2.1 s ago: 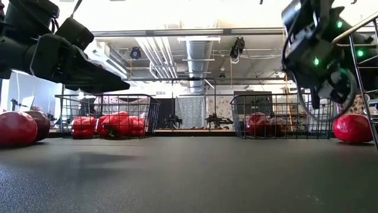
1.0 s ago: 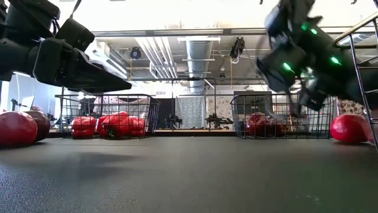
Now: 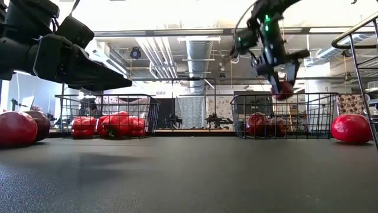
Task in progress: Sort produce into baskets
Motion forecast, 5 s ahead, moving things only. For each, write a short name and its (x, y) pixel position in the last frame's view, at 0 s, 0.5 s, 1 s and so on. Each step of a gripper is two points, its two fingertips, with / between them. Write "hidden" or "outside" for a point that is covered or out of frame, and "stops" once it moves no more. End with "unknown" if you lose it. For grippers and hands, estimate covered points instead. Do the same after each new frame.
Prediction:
red apple: (282, 90) (298, 116) (301, 126) stops
dark red apple: (32, 126) (32, 126) (32, 126) (32, 126) (32, 126) (32, 126) (32, 126) (32, 126) hidden hidden (109, 105)
left gripper: (132, 84)/(131, 83) (132, 84)/(131, 83) (131, 83)/(131, 86) (129, 81)/(132, 92) (111, 78)/(108, 86) (51, 90)/(45, 86) (43, 110)/(29, 95) (47, 121)/(36, 106) (42, 128)/(32, 115) (49, 131)/(42, 121) (108, 121)/(110, 115)
right gripper: (292, 90)/(278, 93) (303, 101)/(285, 106) (253, 89)/(244, 92) (169, 66)/(177, 64) (164, 90)/(167, 91) (152, 97)/(156, 97) (145, 100)/(150, 100) (148, 106)/(152, 107) (152, 112)/(156, 113) (155, 117)/(159, 118) (159, 117)/(163, 118)

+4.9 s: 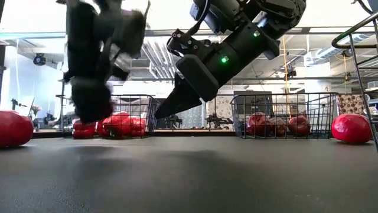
dark red apple: (96, 105) (161, 104) (161, 110) (161, 116) (160, 122) (165, 112) (206, 61) (254, 62) (282, 93) (286, 114) (292, 127)
left gripper: (94, 118)/(97, 112) (164, 130)/(161, 123) (168, 135)/(163, 129) (173, 141)/(166, 135) (175, 146)/(166, 140) (159, 146)/(150, 141) (130, 144)/(128, 141) (121, 144)/(123, 140) (118, 148)/(122, 141) (126, 106)/(126, 96) (116, 38)/(127, 62)
right gripper: (155, 115)/(159, 117) (178, 125)/(182, 124) (170, 119)/(174, 119) (161, 113)/(166, 113) (152, 115)/(159, 113) (156, 126)/(164, 121) (199, 72)/(209, 69) (245, 69)/(260, 66) (274, 95)/(292, 92) (276, 116)/(297, 111) (267, 79)/(249, 78)

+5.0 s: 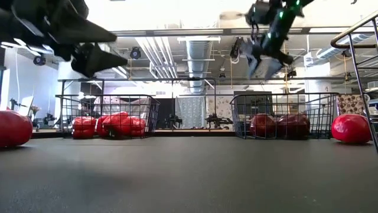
red tomato: (11, 128) (11, 128) (11, 128) (11, 128) (11, 128) (11, 128) (13, 129) (49, 118) (132, 88) (162, 125) (171, 126)
left gripper: (116, 38)/(127, 62) (72, 8)/(115, 18) (98, 7)/(113, 28) (60, 88)/(76, 28) (17, 105)/(29, 86) (0, 118)/(6, 111) (1, 128)/(9, 119) (40, 128)/(55, 122) (133, 111)/(139, 103) (163, 149)/(164, 141) (167, 148)/(166, 143)
right gripper: (267, 79)/(249, 78) (213, 43)/(224, 56) (209, 34)/(213, 51) (209, 47)/(213, 62) (204, 47)/(210, 62) (204, 49)/(210, 64) (204, 51)/(210, 65) (204, 51)/(210, 66) (206, 53)/(211, 67) (199, 62)/(199, 77) (180, 113)/(178, 104)

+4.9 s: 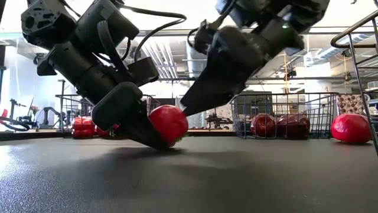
red tomato: (168, 125) (185, 129) (209, 128) (213, 129) (222, 106) hidden hidden hidden hidden hidden hidden
wire basket: (365, 80) (365, 80) (365, 80) (365, 80) (365, 80) (365, 80) (363, 82) (360, 86) stops
left gripper: (168, 148)/(165, 142) (167, 149)/(168, 146) (166, 149)/(168, 146) (166, 149)/(168, 146) (165, 149)/(167, 146) (184, 132)/(183, 120) (197, 120)/(197, 110) (208, 109)/(209, 105) (208, 109)/(210, 106) stops
right gripper: (184, 114)/(181, 102) (164, 110)/(169, 109) (176, 121)/(183, 118) (203, 144)/(203, 136) (219, 123)/(222, 116) outside outside outside outside outside (338, 87)/(361, 75)

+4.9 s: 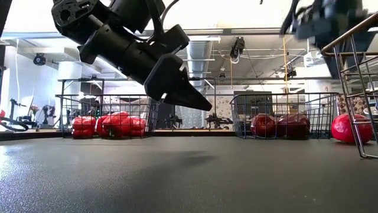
red tomato: (352, 128) (352, 128) (347, 128) (347, 117) hidden hidden hidden hidden hidden hidden hidden
left gripper: (209, 109)/(211, 106) (204, 117)/(207, 114) (204, 117)/(207, 114) (201, 122)/(203, 118) (203, 118)/(206, 114) (206, 114)/(208, 110) (207, 112)/(209, 109) (206, 113)/(208, 110) (191, 99)/(193, 95) (172, 79)/(175, 75) outside
right gripper: (336, 78)/(361, 66) (347, 123)/(360, 112) (335, 138)/(356, 127) (337, 131)/(356, 115) outside outside outside outside outside (248, 34)/(237, 17) (241, 56)/(232, 40)

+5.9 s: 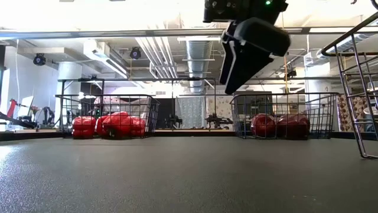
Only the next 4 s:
red tomato: hidden hidden (129, 127) (159, 127) (166, 129) (168, 121) (183, 100) hidden hidden
left gripper: outside outside (122, 123)/(120, 115) (144, 123)/(143, 119) (144, 130)/(146, 126) (141, 123)/(144, 119) (142, 96)/(144, 92) (151, 73)/(153, 70) (161, 64)/(163, 60)
right gripper: (228, 93)/(222, 83) (227, 108)/(219, 95) (226, 122)/(217, 107) (200, 129)/(196, 114) (165, 123)/(171, 117) (159, 118)/(168, 115) (177, 110)/(186, 105) outside outside

